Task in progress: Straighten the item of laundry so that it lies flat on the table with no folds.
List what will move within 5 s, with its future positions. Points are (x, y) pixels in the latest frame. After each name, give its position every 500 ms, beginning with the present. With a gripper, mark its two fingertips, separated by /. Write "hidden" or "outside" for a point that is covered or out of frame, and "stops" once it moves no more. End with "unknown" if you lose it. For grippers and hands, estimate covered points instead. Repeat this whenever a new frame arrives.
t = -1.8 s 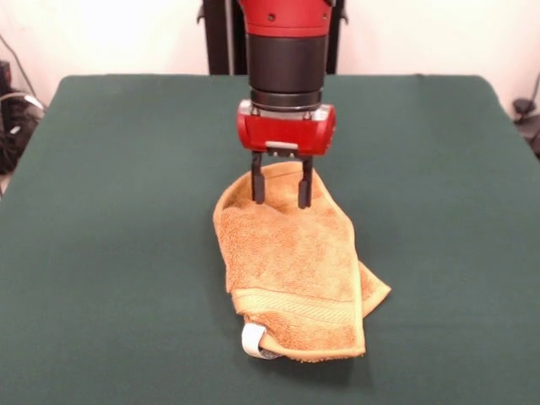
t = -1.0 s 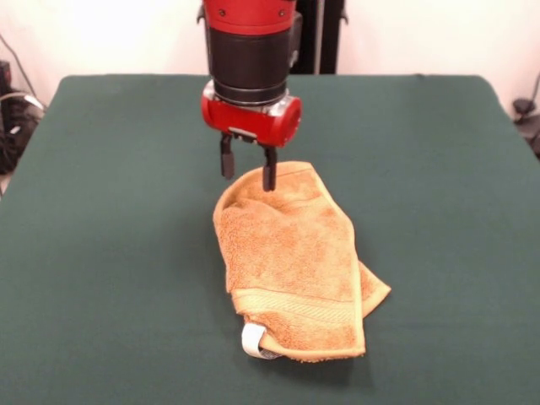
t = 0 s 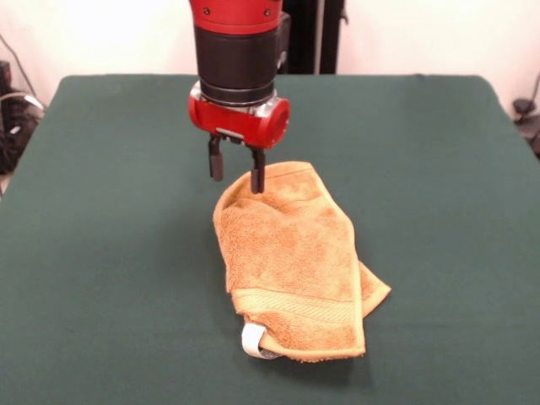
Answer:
gripper: (252, 191)/(223, 181) (251, 191)/(222, 181) (246, 192)/(217, 182) (244, 199)/(215, 188) (228, 198)/(200, 187) (222, 198)/(194, 187) (231, 198)/(202, 187) (233, 198)/(205, 187) (233, 198)/(204, 187) (234, 200)/(205, 189) (240, 208)/(213, 198)

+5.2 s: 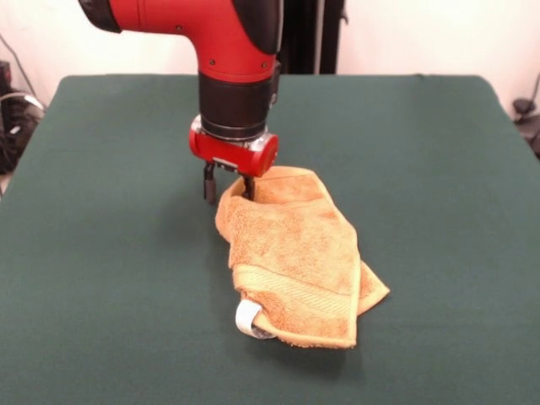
orange towel: (294, 256) (294, 256) (293, 256) (293, 256) (292, 256) (291, 255) (285, 248) (276, 240) stops
gripper: (242, 213)/(215, 202) (239, 212)/(220, 204) (234, 209)/(234, 209) (234, 209)/(234, 209) (230, 210)/(230, 210) (236, 210)/(211, 199) (228, 204)/(204, 193) (209, 199)/(209, 199) stops

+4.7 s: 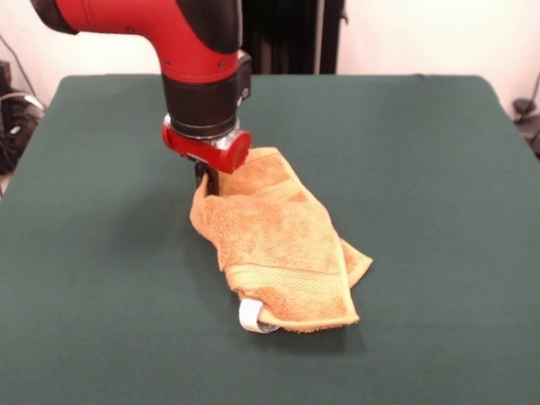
orange towel: (276, 240) (273, 239) (261, 234) (252, 228) (252, 220) (248, 213) (247, 202) (247, 192) (247, 188) (245, 189) (242, 190)
gripper: (209, 199)/(209, 199) (202, 198)/(202, 198) (189, 196)/(189, 196) (173, 193)/(173, 193) (182, 180)/(182, 180) (190, 169)/(190, 169) (203, 155)/(203, 155) (217, 140)/(217, 140) (221, 131)/(221, 131) (218, 134)/(218, 134) (211, 133)/(211, 133)

